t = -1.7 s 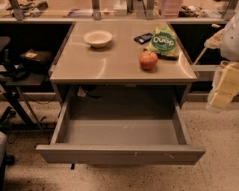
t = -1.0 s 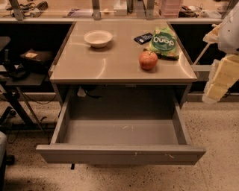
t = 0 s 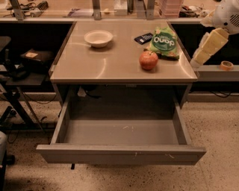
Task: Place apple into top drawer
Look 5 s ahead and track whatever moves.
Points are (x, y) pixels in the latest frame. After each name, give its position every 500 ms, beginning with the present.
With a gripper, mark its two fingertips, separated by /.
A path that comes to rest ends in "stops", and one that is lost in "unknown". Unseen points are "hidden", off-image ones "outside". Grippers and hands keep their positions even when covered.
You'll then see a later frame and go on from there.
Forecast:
robot gripper: (194, 65)/(201, 22) (192, 72)/(202, 40) (190, 75)/(201, 46) (183, 71)/(195, 43) (170, 53)/(188, 28) (163, 53)/(181, 29) (155, 52)/(173, 29) (148, 53)/(165, 32) (144, 61)/(160, 40) (141, 67)/(157, 45) (141, 64)/(152, 48)

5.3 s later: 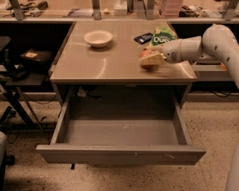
red apple: (149, 59) (150, 57) (151, 56) (160, 54) (169, 65) (162, 80) (156, 94) (151, 110) (145, 111) (138, 111) (135, 111)
robot gripper: (141, 62)/(147, 50) (142, 60)/(148, 48) (143, 59)/(149, 47) (151, 55)/(159, 44) (159, 66)/(167, 56) (152, 81)/(161, 70) (146, 95)/(155, 84) (142, 112)/(150, 99) (136, 113)/(145, 101) (128, 113)/(138, 101) (125, 114)/(136, 102)

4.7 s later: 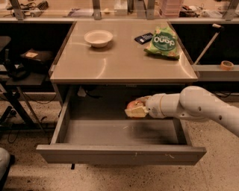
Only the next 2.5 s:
red apple: (136, 110) (134, 111) (135, 114) (136, 116) stops
robot gripper: (126, 112)/(136, 101) (125, 115)/(136, 102) (126, 119)/(136, 104) (127, 123)/(136, 107) stops

